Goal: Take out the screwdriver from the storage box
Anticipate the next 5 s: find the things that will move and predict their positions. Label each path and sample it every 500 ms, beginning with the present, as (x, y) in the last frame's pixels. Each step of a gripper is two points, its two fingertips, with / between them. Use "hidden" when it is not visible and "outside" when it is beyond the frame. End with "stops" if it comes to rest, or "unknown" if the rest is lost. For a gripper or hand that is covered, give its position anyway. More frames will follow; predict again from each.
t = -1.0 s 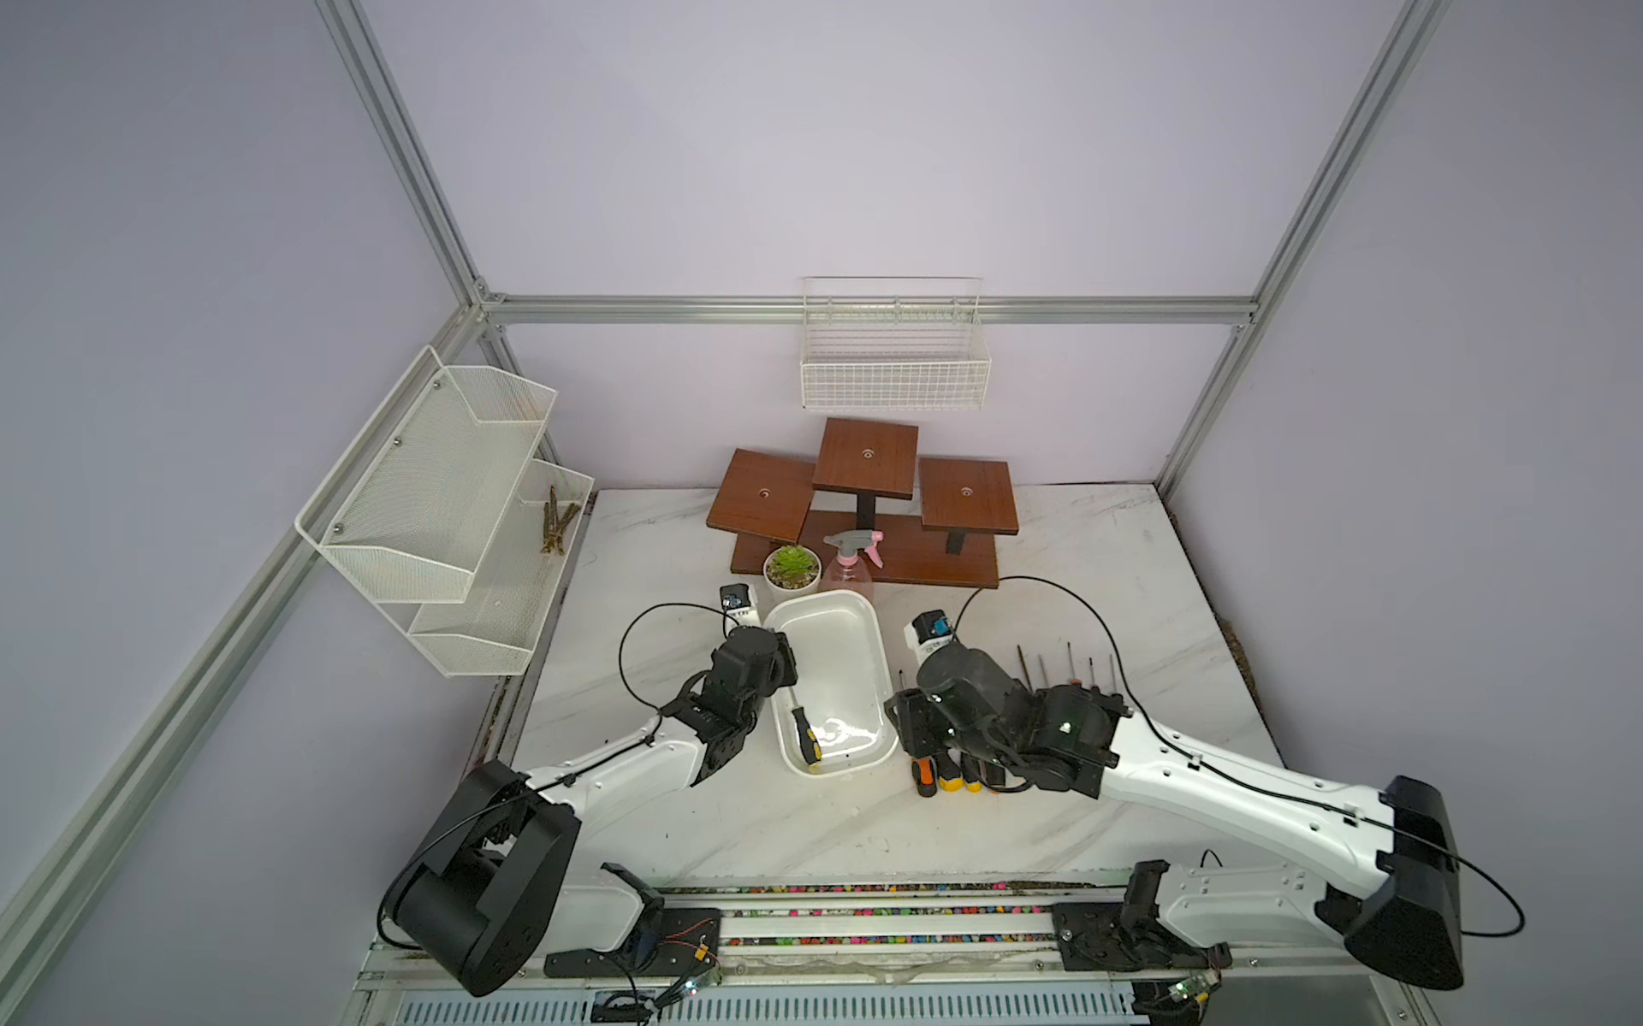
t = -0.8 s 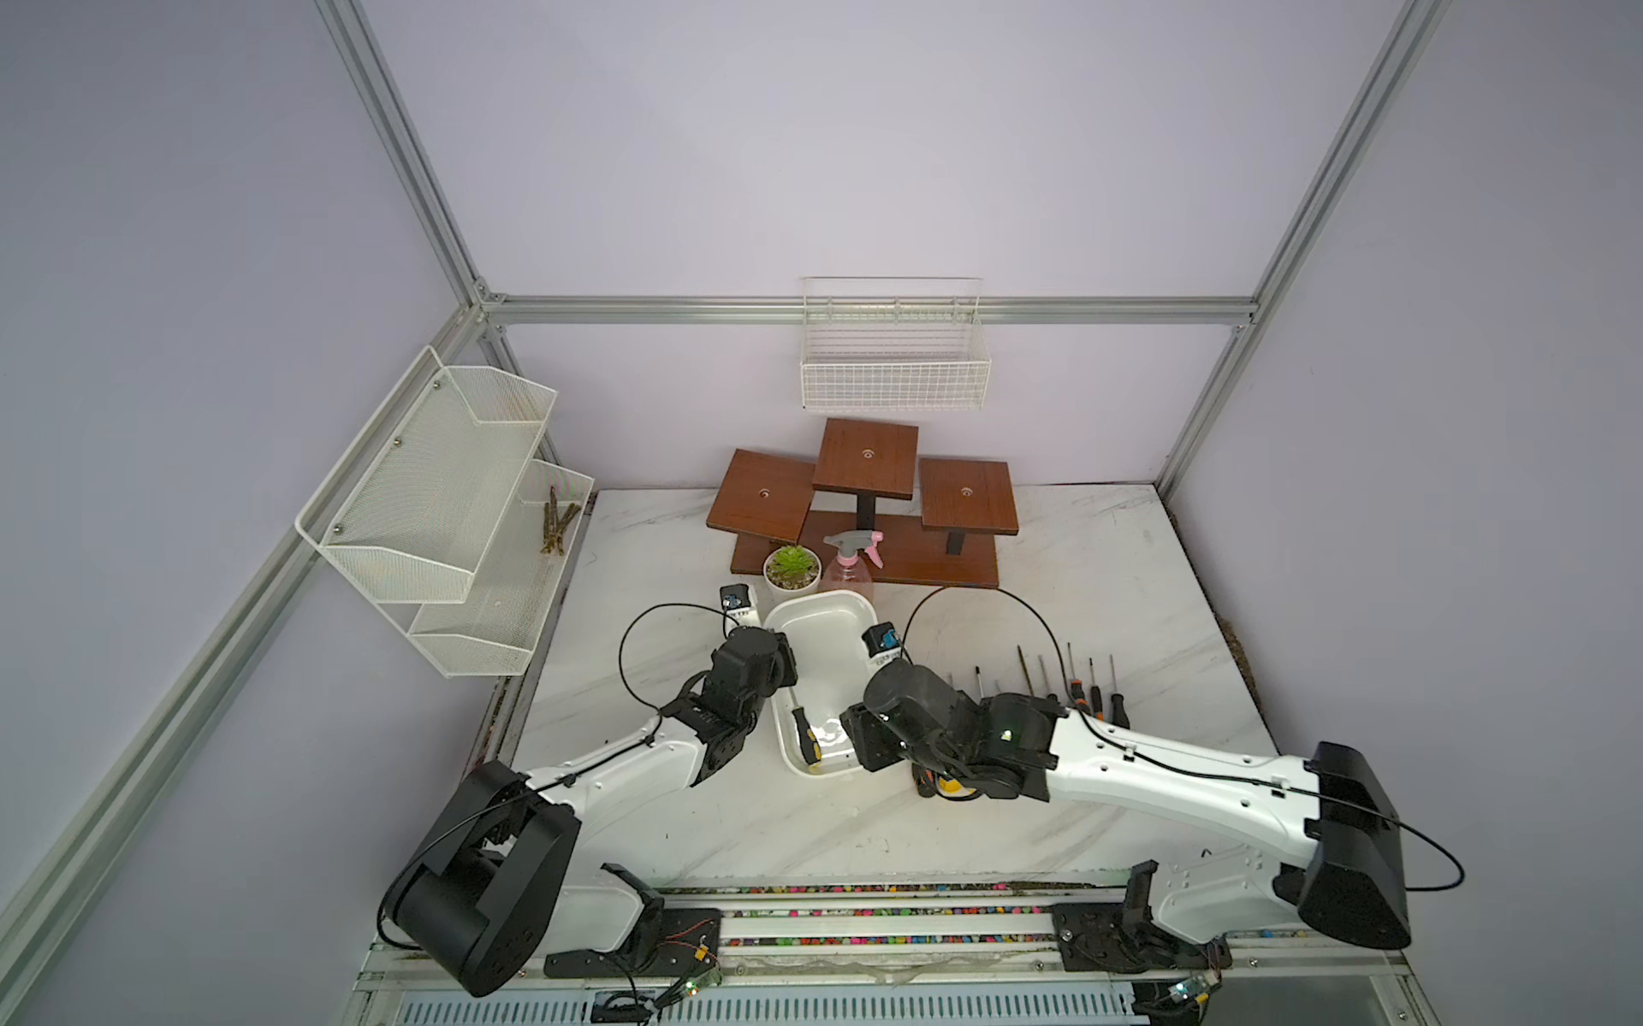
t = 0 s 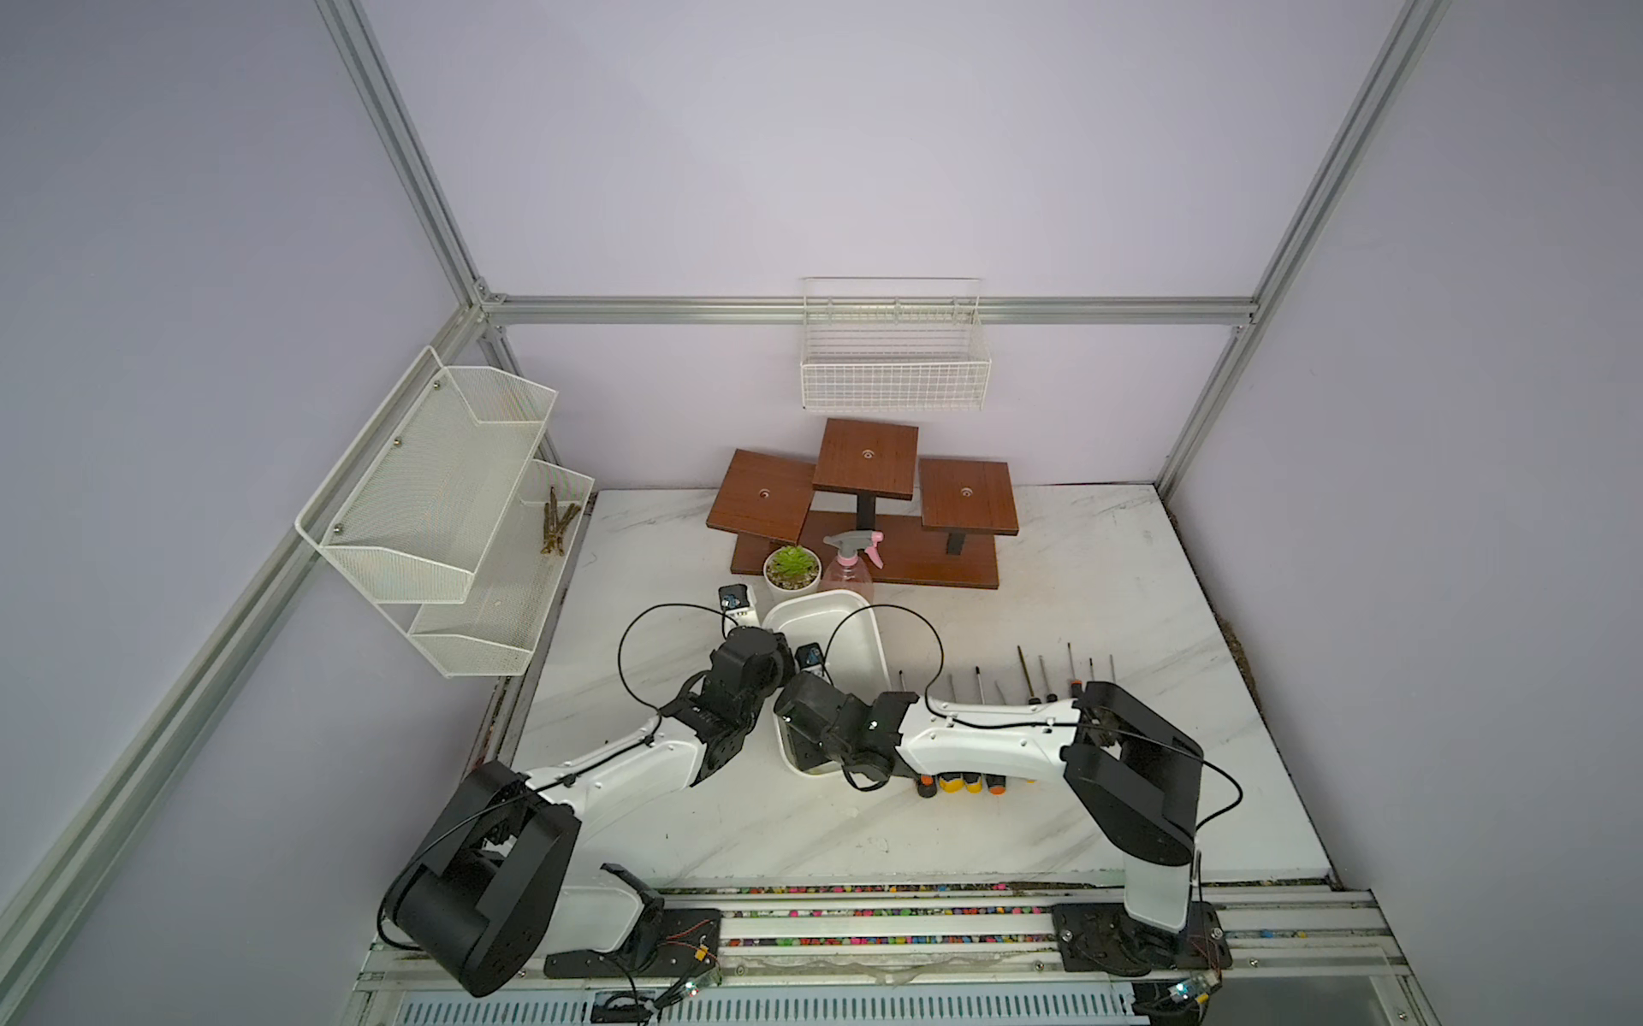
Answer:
black and yellow screwdriver: hidden hidden (804, 700) (814, 685) (858, 672) (927, 657) (1033, 641) (1087, 632) (1122, 642) (1150, 662) (1148, 684)
robot's right gripper: (790, 734)/(819, 724) (799, 727)/(816, 721) (803, 722)/(814, 718) (813, 701)/(824, 697) (844, 692)/(856, 687) (918, 665)/(930, 663) (1028, 649)/(1041, 648) (1079, 640)/(1092, 641) (1114, 647)/(1127, 648) (1151, 666)/(1165, 667) (1144, 691)/(1157, 691)

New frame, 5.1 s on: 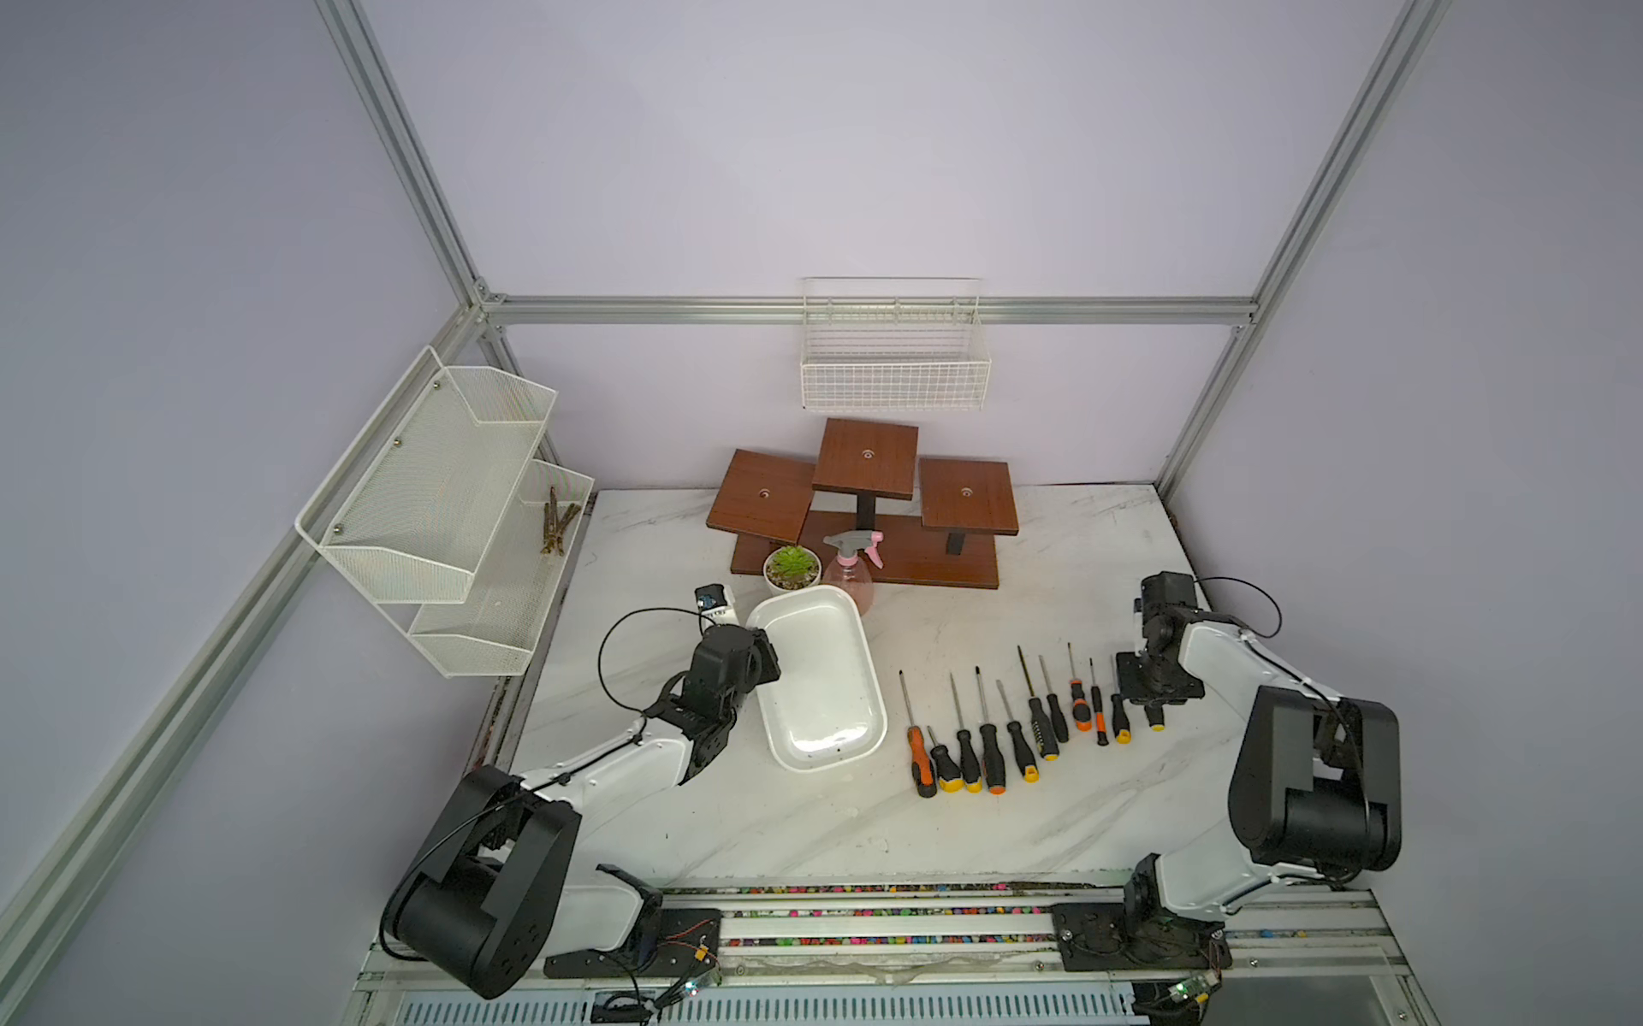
white plastic storage box: (816, 677) (816, 677) (816, 677) (820, 673) (824, 667) (834, 702) (842, 725) stops
robot's left gripper: (753, 633)/(757, 632) (753, 633)/(756, 632) (753, 633)/(756, 632) (753, 633)/(756, 632) (761, 622)/(764, 621) (777, 664)/(781, 664) (789, 675)/(792, 675) (763, 668)/(799, 667) (657, 646)/(728, 627) (612, 675)/(682, 662) (611, 652)/(675, 643)
robot's right gripper: (1142, 694)/(1155, 694) (1132, 704)/(1145, 704) (1130, 706)/(1142, 706) (1124, 705)/(1151, 704) (1135, 672)/(1163, 673) (1105, 620)/(1136, 624) (1063, 635)/(1093, 636) (1044, 630)/(1103, 629) (1039, 631)/(1097, 629) (1030, 634)/(1088, 624) (1041, 610)/(1100, 609)

